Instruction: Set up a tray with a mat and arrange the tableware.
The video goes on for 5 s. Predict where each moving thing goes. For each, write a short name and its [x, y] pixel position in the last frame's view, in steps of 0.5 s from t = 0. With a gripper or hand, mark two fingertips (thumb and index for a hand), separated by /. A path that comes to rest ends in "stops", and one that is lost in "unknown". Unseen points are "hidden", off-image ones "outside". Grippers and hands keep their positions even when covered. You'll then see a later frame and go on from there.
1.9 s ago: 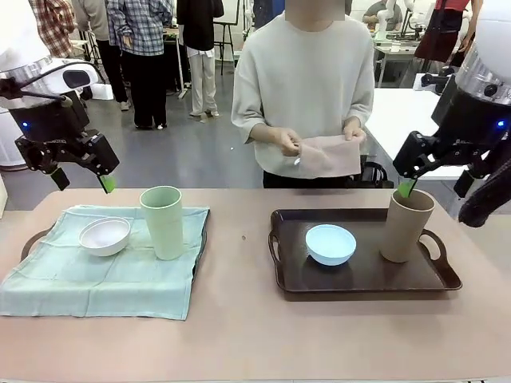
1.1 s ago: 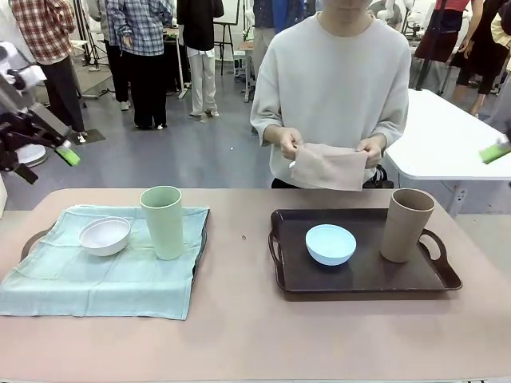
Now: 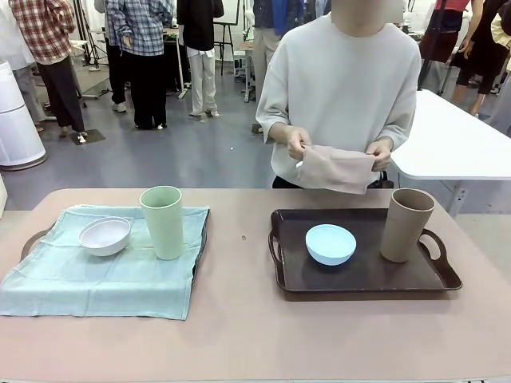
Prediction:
pale pink cloth mat: [335, 169] [325, 166] [320, 163] [318, 160] [318, 159] [320, 158] [322, 158] [321, 161] [319, 164] [321, 160] [325, 155]
hand on the left: [310, 145]/[304, 152] [301, 144]/[293, 151] [296, 139]/[288, 147] [294, 132]/[289, 141] [298, 127]/[297, 135] [306, 123]/[307, 130] [313, 120]/[317, 125] [316, 123]/[316, 128] [317, 129]/[312, 134] [298, 126]/[293, 132] [272, 122]/[271, 128]
hand on the right: [367, 152]/[374, 158] [357, 150]/[364, 156] [351, 148]/[357, 154] [350, 150]/[355, 156] [343, 143]/[347, 151] [330, 129]/[337, 140] [318, 115]/[326, 130] [319, 120]/[326, 131] [323, 129]/[329, 134] [348, 128]/[355, 132] [377, 124]/[388, 129]
robot's left gripper: outside outside outside outside outside [54, 126]/[27, 160] [144, 125]/[103, 145] [209, 152]/[165, 163] [217, 155]/[174, 166] [238, 154]/[195, 164] [288, 177]/[246, 179]
robot's right gripper: outside outside outside outside outside outside outside outside outside outside [501, 200]/outside

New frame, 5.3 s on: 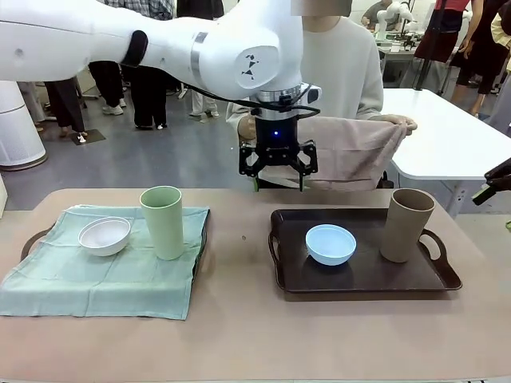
pale pink cloth mat: [327, 152] [318, 155] [300, 161] [302, 155] [310, 149] [317, 146] [324, 146] [330, 145] [331, 147] [327, 151] [326, 153]
tall brown cup: [406, 225] [406, 225] [406, 225] [406, 225] [406, 225] [405, 225] [401, 224] [397, 223] stops
hand on the left: [257, 119]/[257, 126] [259, 112]/[262, 119] [266, 109]/[268, 116] [286, 106]/[288, 113] [301, 103]/[304, 110] [310, 102]/[314, 109] [313, 104]/[316, 110] [316, 106]/[319, 112] [317, 109]/[320, 115] [316, 112]/[319, 118] [315, 114]/[318, 120]
hand on the right: [394, 122]/[408, 128] [374, 133]/[383, 140] [333, 151]/[335, 156] [343, 111]/[346, 119] [338, 101]/[338, 108] [342, 98]/[340, 106] [347, 99]/[344, 107] [353, 102]/[350, 109] [352, 108]/[348, 115] [340, 113]/[338, 119] [339, 116]/[337, 122]
robot's left gripper: [300, 189]/[259, 189] [300, 188]/[259, 188] [301, 196]/[262, 196] [318, 209]/[279, 210] [323, 218]/[286, 219] [332, 228]/[294, 227] [331, 230]/[293, 229] [330, 227]/[292, 226] stops
robot's right gripper: [476, 204]/[508, 229] [476, 205]/[508, 230] [462, 197]/[485, 221] [442, 199]/[459, 221] [435, 207]/[451, 227] [418, 205]/[430, 225] [404, 211]/[415, 231] [401, 216]/[414, 236] [395, 220]/[410, 240] [393, 221]/[409, 241] [387, 224]/[403, 245]

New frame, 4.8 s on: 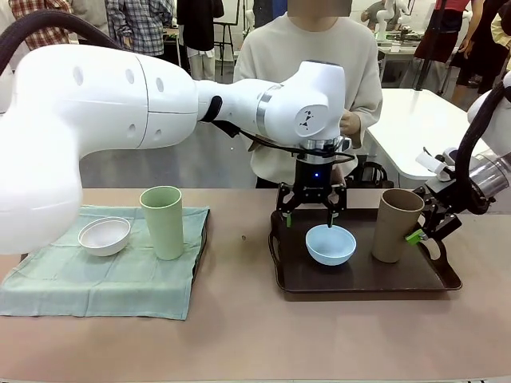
pale pink cloth mat: [326, 152] [326, 155] [321, 152] [321, 146] [321, 141] [328, 131] [329, 118] [333, 126] [340, 171] [353, 217] [361, 244]
light blue bowl: [331, 244] [331, 244] [331, 244] [329, 243] [328, 243] [329, 238] [339, 202] [346, 175] stops
tall brown cup: [396, 225] [394, 225] [393, 224] [391, 223] [389, 223] [397, 210] [430, 176] [452, 154] stops
hand on the left: [316, 112]/[319, 118] [314, 117]/[317, 123] [303, 117]/[307, 123] [292, 113]/[290, 116] [280, 109]/[273, 110] [264, 90]/[259, 93] [255, 56]/[252, 60] [263, 61]/[260, 67] [274, 137]/[270, 143] [280, 211]/[280, 219] [276, 225]/[275, 238]
hand on the right: [339, 113]/[337, 120] [339, 119]/[337, 125] [335, 118]/[334, 125] [353, 114]/[357, 118] [372, 110]/[379, 111] [393, 90]/[394, 96] [406, 56]/[401, 67] [418, 64]/[413, 74] [426, 137]/[427, 145] [452, 211]/[452, 218] [452, 225]/[453, 234]
robot's left gripper: [329, 226]/[291, 225] [326, 233]/[289, 231] [322, 242]/[285, 240] [310, 247]/[302, 247] [310, 248]/[301, 247] [307, 243]/[305, 243] [313, 203]/[311, 203] [318, 171]/[316, 171] stops
robot's right gripper: [391, 222]/[407, 242] [383, 225]/[398, 246] [380, 225]/[394, 246] [379, 236]/[382, 240] [378, 232]/[385, 242] [378, 223]/[391, 242] [412, 177]/[428, 202] [426, 160]/[446, 189] stops

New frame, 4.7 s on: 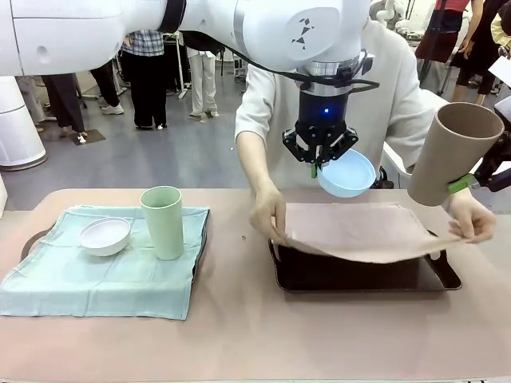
pale pink cloth mat: [361, 231] [361, 253] [361, 262] stops
light blue bowl: [347, 172] [347, 172] [347, 172] [347, 172] [345, 175] [334, 197] [320, 221] [316, 230] [317, 233] [319, 236] [318, 241]
tall brown cup: [454, 152] [454, 152] [454, 152] [454, 152] [454, 154] [438, 175] [417, 195] [409, 203] [405, 211] [399, 221] [395, 226]
hand on the left: [282, 234]/[285, 243] [272, 218]/[268, 235] [271, 207]/[264, 219] [268, 191]/[266, 198] [254, 187]/[251, 193] [256, 191]/[251, 198] [261, 192]/[256, 199] [254, 191]/[249, 198] [247, 191]/[242, 198] [241, 191]/[236, 199] [240, 192]/[235, 199]
hand on the right: [468, 235]/[466, 242] [442, 219]/[445, 229] [414, 207]/[422, 213] [393, 191]/[400, 196] [370, 185]/[374, 192] [364, 189]/[368, 197] [363, 191]/[367, 199] [353, 190]/[357, 198] [343, 190]/[347, 198] [335, 190]/[339, 198] [332, 190]/[337, 198]
robot's left gripper: [317, 175]/[315, 175] [317, 175]/[315, 175] [317, 175]/[315, 175] [317, 175]/[315, 175] [317, 175]/[315, 175] [310, 200]/[308, 200] [293, 233]/[291, 233] [292, 235]/[290, 235] [295, 239]/[293, 239] [298, 242]/[297, 242] [301, 245]/[290, 246]
robot's right gripper: [427, 160]/[447, 188] [427, 160]/[446, 188] [427, 160]/[446, 188] [427, 160]/[446, 188] [427, 160]/[446, 188] [417, 182]/[436, 208] [393, 203]/[411, 225] [392, 205]/[409, 226] [387, 223]/[405, 243] [382, 228]/[399, 247] [380, 231]/[397, 251]

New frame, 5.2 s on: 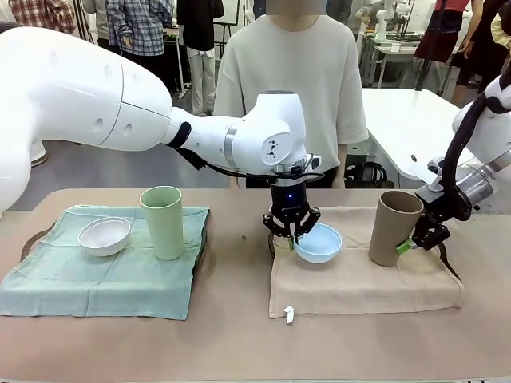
robot's left gripper: [304, 245]/[286, 247] [310, 244]/[279, 246] [314, 239]/[280, 242] [314, 228]/[275, 229] [292, 196]/[247, 189] [264, 162]/[216, 153] [266, 166]/[219, 156] [265, 165]/[218, 155] [266, 165]/[218, 155] [233, 141]/[185, 136] [174, 145]/[134, 142]
robot's right gripper: [380, 230]/[399, 251] [384, 226]/[404, 249] [406, 220]/[423, 242] [447, 206]/[459, 225] [463, 197]/[456, 207] [438, 170]/[410, 181] [438, 170]/[411, 180] [438, 170]/[411, 180] [438, 170]/[411, 180] [462, 169]/[429, 175] [500, 183]/[460, 182]

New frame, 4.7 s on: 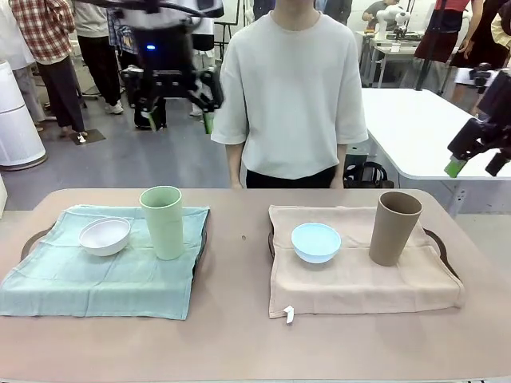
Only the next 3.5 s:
robot's left gripper: [210, 132]/[163, 130] [145, 157]/[108, 153] [103, 162]/[64, 161] [82, 142]/[47, 155] outside outside outside outside
robot's right gripper: [486, 173]/[448, 174] [500, 188]/[459, 187] [501, 185]/[460, 184] outside/[486, 183] outside outside outside outside

